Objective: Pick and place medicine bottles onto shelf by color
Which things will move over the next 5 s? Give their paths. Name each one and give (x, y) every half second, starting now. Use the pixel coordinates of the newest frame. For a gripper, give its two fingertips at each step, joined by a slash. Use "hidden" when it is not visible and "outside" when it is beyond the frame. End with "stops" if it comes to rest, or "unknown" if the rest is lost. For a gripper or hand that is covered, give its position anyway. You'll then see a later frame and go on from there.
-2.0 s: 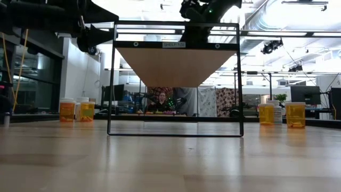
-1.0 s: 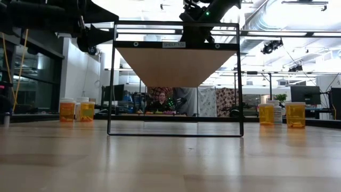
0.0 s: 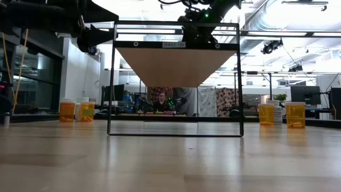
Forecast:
robot's right gripper: (179, 52)/(187, 55) (180, 53)/(187, 56) (180, 53)/(188, 56) (180, 53)/(188, 57) (180, 43)/(190, 47) (217, 47)/(224, 53) (232, 16)/(231, 33) (226, 31)/(230, 47) (262, 90)/(281, 90) (276, 105)/(298, 101) (280, 112)/(299, 108)

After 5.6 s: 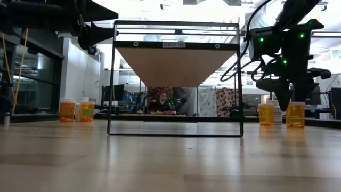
large orange pill bottle: (295, 115) (264, 77) (225, 42) (179, 37) hidden hidden hidden hidden hidden hidden hidden
robot's right gripper: (284, 111)/(295, 108) (265, 89)/(275, 87) (218, 32)/(225, 37) (170, 32)/(176, 35) (157, 51)/(163, 50) (162, 59)/(169, 59) (161, 59)/(168, 59) (163, 60)/(170, 61) (158, 58)/(168, 59) (160, 37)/(168, 38) (199, 25)/(205, 31)

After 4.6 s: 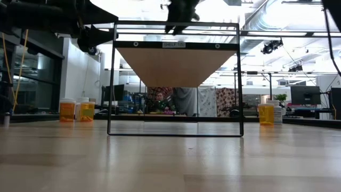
orange pill bottle: (67, 111) (67, 111) (67, 111) (67, 111) (67, 111) (67, 111) (67, 111) (67, 111) (68, 108) (72, 103) (79, 92)
robot's left gripper: (119, 35)/(119, 19) (119, 34)/(118, 18) (119, 32)/(118, 16) (96, 69)/(111, 64) (71, 96)/(89, 101) (64, 99)/(82, 106) (61, 108)/(79, 114) (61, 109)/(79, 115) (64, 109)/(76, 113) (66, 111)/(77, 114) (79, 95)/(89, 93)
robot's right gripper: (166, 32)/(173, 35) (207, 25)/(212, 33) (223, 11)/(224, 23) (223, 17)/(226, 28) (223, 19)/(226, 30) stops

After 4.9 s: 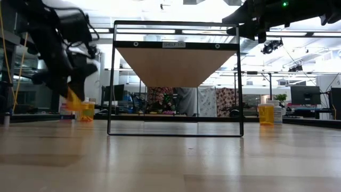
orange pill bottle: (74, 99) (107, 58) hidden hidden hidden hidden hidden hidden hidden hidden hidden
robot's left gripper: (74, 102)/(83, 101) (108, 59)/(115, 55) (142, 56)/(148, 53) (154, 70)/(160, 68) (156, 68)/(162, 68) (155, 68)/(163, 67) (146, 48)/(154, 46) (135, 26)/(138, 13) (114, 23)/(112, 8) (113, 17)/(108, 0) (114, 19)/(109, 3)

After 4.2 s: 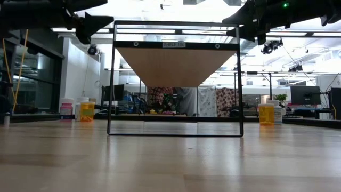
robot's right gripper: (223, 23)/(226, 33) (223, 24)/(226, 35) (231, 43)/(241, 50) (254, 80)/(269, 83) (253, 84)/(267, 85) (251, 91)/(270, 89) (249, 95)/(267, 94) (257, 103)/(279, 104) (252, 105)/(273, 107) (257, 107)/(278, 108) (260, 107)/(275, 107)

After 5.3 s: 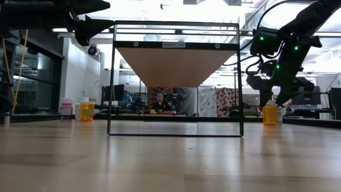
orange pill bottle: (270, 114) (253, 85) (235, 57) hidden hidden hidden hidden hidden hidden hidden hidden
robot's right gripper: (261, 107)/(274, 107) (255, 100)/(266, 100) (230, 46)/(238, 51) (194, 28)/(201, 33) (160, 39)/(168, 42) (160, 53)/(169, 55) (157, 56)/(166, 59) (156, 56)/(165, 58) (156, 56)/(169, 58) (158, 40)/(169, 43) (203, 15)/(211, 27)

